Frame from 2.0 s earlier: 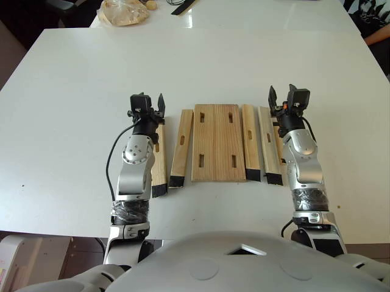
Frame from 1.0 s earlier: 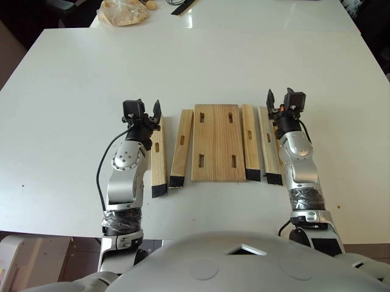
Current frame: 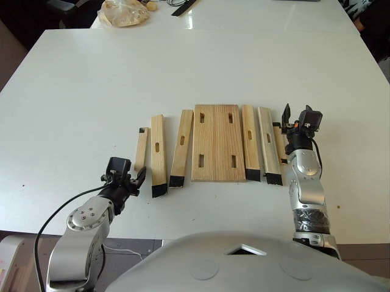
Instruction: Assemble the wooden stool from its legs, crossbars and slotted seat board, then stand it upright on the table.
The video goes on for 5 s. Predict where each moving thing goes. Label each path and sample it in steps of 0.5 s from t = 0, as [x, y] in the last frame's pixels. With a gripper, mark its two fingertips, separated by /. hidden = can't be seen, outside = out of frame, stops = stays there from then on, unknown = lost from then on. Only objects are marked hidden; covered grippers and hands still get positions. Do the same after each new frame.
short wooden crossbar: [141, 150] [140, 150] [112, 109] [169, 38] [239, 68] [234, 78] [235, 87] [235, 95] [238, 107] [244, 109] [264, 104]
left gripper: [127, 164]/[146, 166] [133, 157]/[145, 158] [102, 122]/[115, 122] [149, 54]/[165, 64] [207, 89]/[217, 105] [204, 98]/[211, 113] [207, 109]/[214, 125] [208, 113]/[214, 130] [210, 121]/[216, 137] [208, 120]/[213, 135] [192, 110]/[202, 127]
right gripper: [288, 103]/[307, 105] [286, 101]/[306, 102] [294, 89]/[315, 89] [279, 69]/[292, 65] [249, 82]/[253, 63] [249, 84]/[252, 66] [247, 92]/[251, 72] [246, 97]/[238, 74] [240, 100]/[234, 83] [246, 104]/[242, 90] [261, 101]/[262, 89]

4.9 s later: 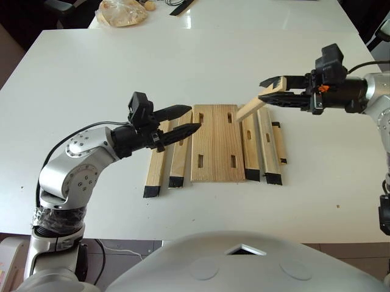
short wooden crossbar: [261, 100] [279, 120] [281, 128] [279, 130] [275, 128] [279, 134] [281, 135] [281, 135] [281, 134] [282, 130] [282, 127]
pale slotted wooden leg: [269, 145] [269, 145] [269, 145] [271, 146] [270, 146] [273, 152] [274, 153] [275, 153] [275, 152] [275, 148] [275, 145]
short wooden crossbar: [280, 143] [280, 143] [280, 143] [285, 143] [284, 143] [287, 142] stops
left gripper: [192, 108]/[202, 125] [191, 120]/[201, 136] [191, 123]/[201, 139] [193, 124]/[203, 139] [197, 128]/[206, 144] [197, 130]/[206, 146] [195, 131]/[204, 146] [194, 130]/[204, 145] [194, 131]/[204, 146] [193, 135]/[204, 149] [193, 138]/[204, 152]
right gripper: [258, 97]/[259, 84] [275, 121]/[274, 108] [277, 131]/[276, 119] [274, 134]/[272, 122] [269, 129]/[267, 119] [266, 148]/[265, 133] [268, 112]/[267, 89] [256, 107]/[258, 86] [253, 120]/[256, 101] [266, 142]/[270, 121] [279, 163]/[284, 140]

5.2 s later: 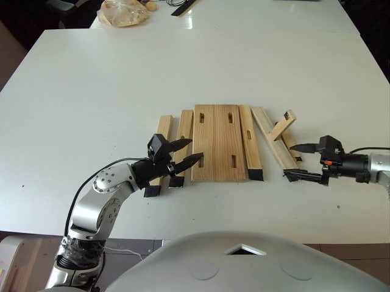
short wooden crossbar: [282, 126] [281, 126] [280, 125] [273, 109] [261, 54] [248, 40] [235, 26] [250, 51] [235, 86] [228, 113] [222, 140]
pale slotted wooden leg: [275, 144] [275, 144] [275, 143] [269, 129] [255, 88] [230, 80] [204, 71] [197, 89] [183, 109] [182, 127] [181, 145]
left gripper: [193, 140]/[204, 153] [189, 142]/[200, 155] [186, 143]/[198, 155] [184, 132]/[197, 143] [175, 92]/[193, 98] [188, 82]/[211, 88] [200, 71]/[229, 78] [201, 89]/[224, 98] [200, 105]/[210, 123] [197, 122]/[204, 141] [194, 140]/[199, 159]
right gripper: [284, 172]/[289, 148] [278, 170]/[289, 151] [273, 166]/[290, 152] [276, 147]/[290, 139] [272, 107]/[287, 97] [271, 104]/[280, 92] [270, 102]/[272, 86] [266, 123]/[267, 104] [269, 117]/[269, 103] [266, 119]/[269, 105] [264, 121]/[268, 107]

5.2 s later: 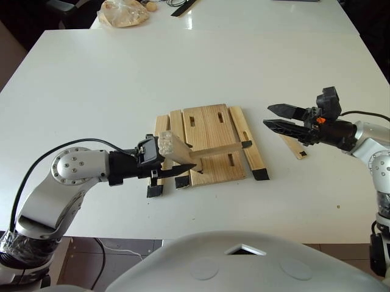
slotted wooden leg: [158, 156] [160, 155] [158, 156] [158, 156] [156, 154] [154, 151] [151, 149] [140, 64] [161, 3] [215, 30] [253, 50]
left gripper: [193, 146]/[197, 165] [195, 144]/[198, 164] [196, 144]/[196, 163] [168, 148]/[175, 174] [156, 152]/[165, 173] [145, 156]/[156, 171] [134, 161]/[147, 169] [125, 86]/[146, 93] [139, 37]/[164, 53] [169, 67]/[191, 91] [187, 91]/[205, 120]
right gripper: [263, 121]/[268, 108] [260, 125]/[264, 111] [260, 125]/[264, 112] [261, 128]/[266, 114] [262, 129]/[268, 116] [263, 131]/[269, 118] [264, 133]/[271, 120] [267, 94]/[275, 80] [262, 60]/[268, 43] [267, 57]/[270, 39] [271, 61]/[271, 42]

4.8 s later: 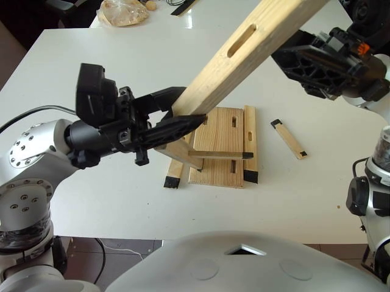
slotted wooden leg: [250, 49] [261, 54] [274, 61] [283, 48] [292, 35] [291, 108] [277, 141] [274, 145] [271, 148] [268, 152] [265, 150]
pale slotted wooden leg: [178, 149] [176, 148] [177, 150] [177, 151] [177, 151] [176, 151] [177, 151] [178, 156] [179, 160] [180, 165] [179, 166]
left gripper: [188, 88]/[207, 116] [185, 99]/[202, 127] [189, 104]/[205, 134] [175, 67]/[193, 99] [161, 29]/[182, 64] [122, 84]/[146, 109] [144, 120]/[157, 146] [147, 122]/[160, 149] [151, 125]/[162, 152] [155, 127]/[165, 155] [201, 93]/[209, 119]
right gripper: [271, 55]/[273, 38] [269, 72]/[268, 50] [252, 88]/[238, 58] [263, 67]/[258, 42] [275, 45]/[277, 27] [271, 126]/[272, 105] [261, 157]/[260, 136] [259, 161]/[257, 140] [257, 165]/[254, 144] [254, 169]/[251, 148] [253, 166]/[248, 146]

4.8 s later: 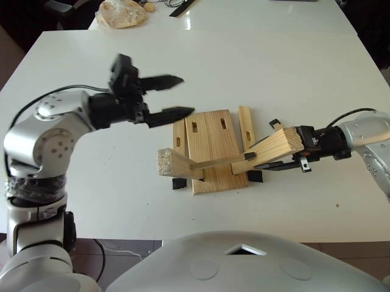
short wooden crossbar: [222, 161] [220, 159] [220, 160] [219, 159] [219, 158] [218, 164] [221, 161] [224, 155] [225, 149] [222, 142] [213, 142]
slotted wooden leg: [267, 151] [263, 147] [263, 147] [262, 147] [261, 146] [261, 149] [264, 149] [268, 144] [266, 140] [261, 132] [252, 132]
slotted wooden seat board: [214, 151] [212, 151] [211, 151] [211, 151] [211, 150] [208, 153] [211, 151] [215, 147] [216, 143] [216, 138] [208, 137]
pale slotted wooden leg: [180, 165] [178, 167] [179, 169] [179, 166] [179, 163] [176, 173] [180, 168] [184, 158] [187, 149] [185, 139] [175, 140]
left gripper: [184, 80]/[195, 109] [225, 111]/[230, 133] [236, 137]/[236, 159] [229, 131]/[230, 151] [221, 125]/[225, 142] [219, 134]/[224, 151] [177, 142]/[183, 162] [171, 148]/[179, 171] [196, 148]/[208, 170] [195, 143]/[206, 163] [185, 144]/[194, 164]
right gripper: [253, 167]/[250, 147] [251, 163]/[246, 144] [251, 163]/[246, 144] [250, 162]/[246, 144] [250, 161]/[245, 143] [249, 166]/[244, 146] [252, 165]/[248, 146] [255, 160]/[251, 141] [255, 156]/[251, 137] [250, 148]/[247, 130] [242, 148]/[239, 130]

